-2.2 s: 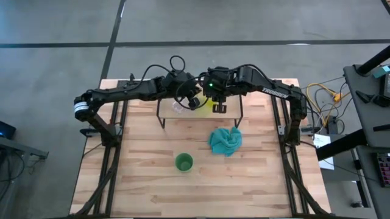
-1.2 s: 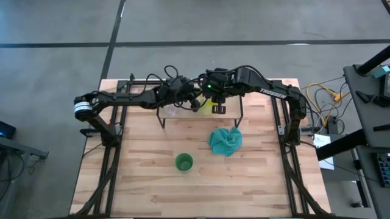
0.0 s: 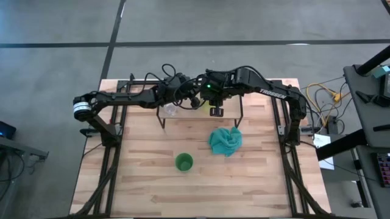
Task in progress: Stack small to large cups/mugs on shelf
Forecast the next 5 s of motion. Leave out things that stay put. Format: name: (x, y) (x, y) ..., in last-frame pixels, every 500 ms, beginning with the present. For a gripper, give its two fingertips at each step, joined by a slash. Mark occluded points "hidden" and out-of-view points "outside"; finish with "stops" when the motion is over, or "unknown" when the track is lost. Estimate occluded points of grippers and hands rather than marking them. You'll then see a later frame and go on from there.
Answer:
robot's left gripper: (203, 86)/(203, 86) (201, 87)/(201, 87) (201, 86)/(201, 86) (202, 85)/(202, 85) (203, 84)/(203, 84) (203, 89)/(204, 90) (198, 93)/(199, 95) (195, 94)/(196, 96) (196, 97)/(197, 98) stops
robot's right gripper: (208, 100)/(209, 96) (209, 103)/(209, 99) (212, 107)/(212, 103) (211, 105)/(211, 101) (213, 104)/(213, 104) (218, 106)/(218, 105) (217, 106)/(217, 106) (217, 102)/(217, 102) (217, 101)/(217, 101) (218, 99)/(218, 99) (217, 98)/(217, 98)

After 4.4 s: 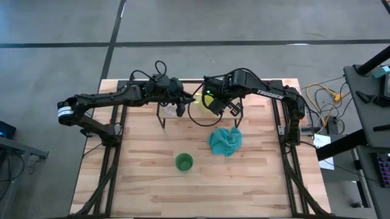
robot's left gripper: (196, 101)/(196, 102) (196, 100)/(196, 101) (197, 101)/(197, 103) (197, 102)/(197, 103) (197, 101)/(198, 104) (198, 97)/(199, 100) (191, 94)/(192, 97) (189, 91)/(190, 95) (188, 89)/(189, 93) (188, 82)/(189, 86) (188, 82)/(189, 86)

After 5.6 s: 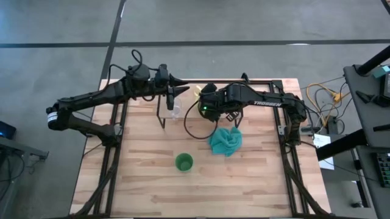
robot's left gripper: (188, 82)/(189, 86) (188, 83)/(189, 86) (190, 85)/(191, 89) (191, 85)/(192, 88) (196, 87)/(197, 90) (195, 87)/(196, 90) (197, 87)/(198, 91) (197, 87)/(199, 90) (195, 84)/(197, 87) (193, 84)/(194, 87) (180, 82)/(182, 85)
robot's right gripper: (216, 101)/(216, 101) (216, 100)/(216, 100) (216, 100)/(216, 100) (216, 101)/(216, 101) (215, 103)/(215, 103) (214, 104)/(214, 104) (213, 105)/(212, 104) (211, 103)/(210, 102) (207, 105)/(207, 104) (205, 117)/(205, 115) (198, 118)/(198, 116)

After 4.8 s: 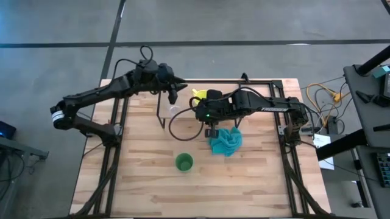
robot's left gripper: (186, 81)/(187, 84) (171, 94)/(171, 97) (170, 117)/(170, 120) (172, 118)/(173, 121) (173, 119)/(174, 122) (177, 118)/(177, 122) (178, 116)/(178, 119) (180, 109)/(181, 112) (184, 82)/(185, 86) (188, 77)/(189, 81) (195, 80)/(196, 84)
robot's right gripper: (203, 117)/(203, 116) (195, 114)/(195, 113) (195, 112)/(195, 111) (195, 112)/(195, 111) (195, 112)/(195, 111) (195, 113)/(195, 111) (195, 113)/(195, 111) (200, 114)/(200, 112) stops

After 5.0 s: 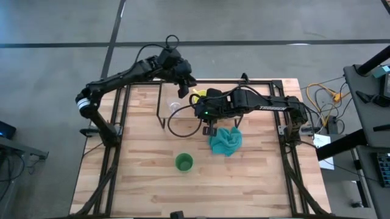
robot's left gripper: (195, 80)/(196, 84) (195, 81)/(196, 85) (196, 85)/(196, 88) (195, 87)/(195, 90) (194, 89)/(194, 92) (194, 91)/(194, 94) (193, 90)/(193, 93) (192, 93)/(192, 96) (193, 95)/(193, 98) (193, 99)/(193, 103) (195, 104)/(195, 107)
robot's right gripper: (202, 116)/(202, 114) (203, 117)/(203, 115) (203, 117)/(203, 115) (204, 116)/(204, 115) (205, 111)/(206, 109) stops

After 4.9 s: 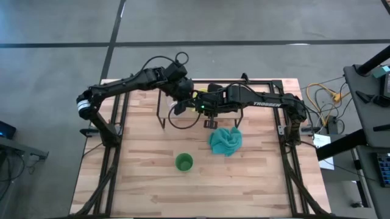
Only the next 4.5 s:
yellow mug: (200, 99) (200, 99) (201, 99) (201, 99) (199, 98) (197, 98) (197, 98) stops
robot's left gripper: (195, 103)/(194, 106) (196, 105)/(196, 108) (195, 102)/(194, 106) (193, 99)/(193, 102) (193, 97)/(193, 101) (193, 97)/(193, 100) (194, 97)/(194, 100) (186, 101)/(187, 105) (192, 96)/(192, 98) (192, 97)/(192, 98)
robot's right gripper: (205, 108)/(206, 107) (201, 107)/(201, 105) (209, 110)/(210, 109) (213, 100)/(213, 98) (212, 98)/(212, 97) (209, 98)/(210, 96) (208, 97)/(209, 96) (212, 99)/(212, 97) (207, 98)/(207, 96) (207, 98)/(207, 96)

